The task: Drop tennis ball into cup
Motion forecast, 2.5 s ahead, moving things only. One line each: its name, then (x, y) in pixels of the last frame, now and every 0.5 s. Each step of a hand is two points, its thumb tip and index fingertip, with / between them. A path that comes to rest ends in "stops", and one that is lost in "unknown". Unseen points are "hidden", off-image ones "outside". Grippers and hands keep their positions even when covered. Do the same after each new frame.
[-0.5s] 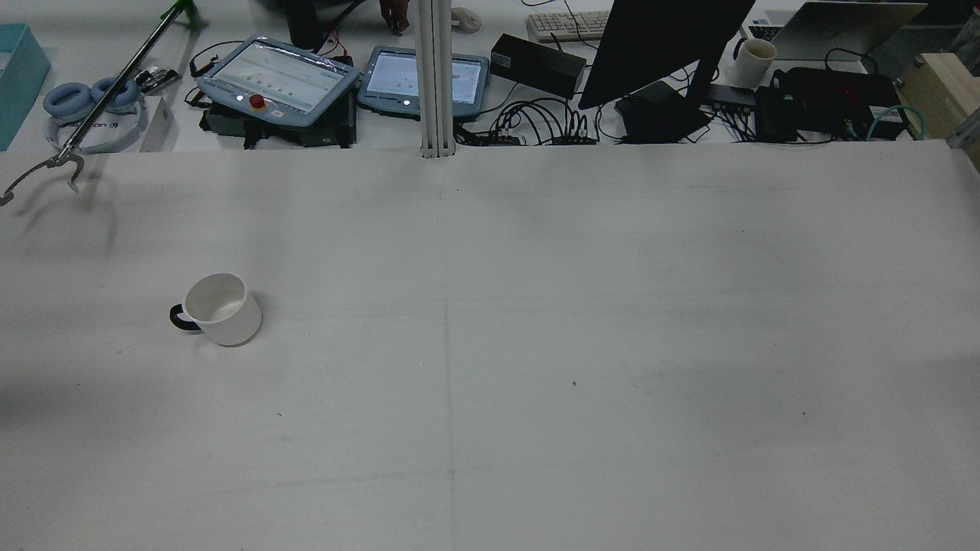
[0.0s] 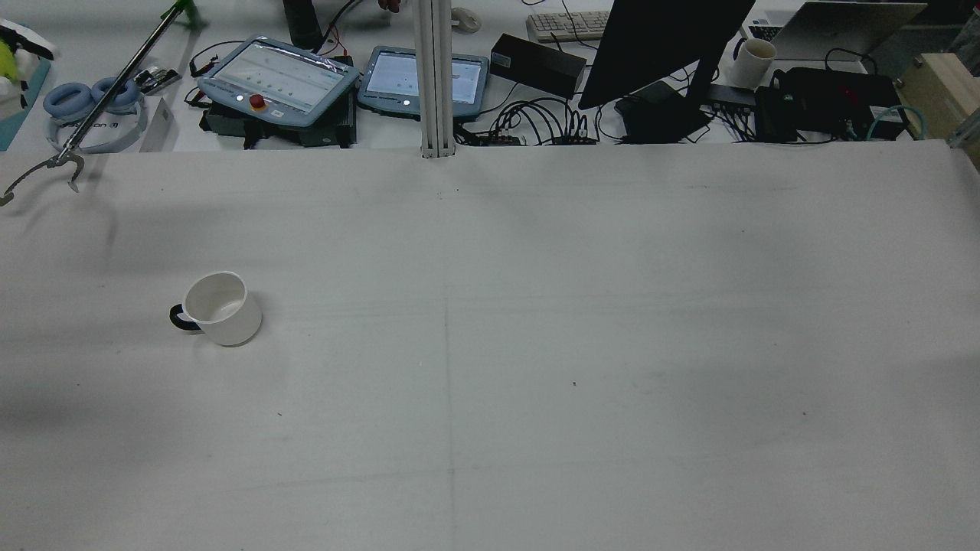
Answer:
yellow-green tennis ball: (0, 64) (102, 151) (158, 225) (216, 299) (219, 306) (220, 309)
five-fingered robot hand: (18, 92)/(52, 57) (118, 179)/(180, 144) (155, 240)/(230, 184) (153, 256)/(206, 158) (112, 187)/(152, 82) (89, 148)/(121, 40)

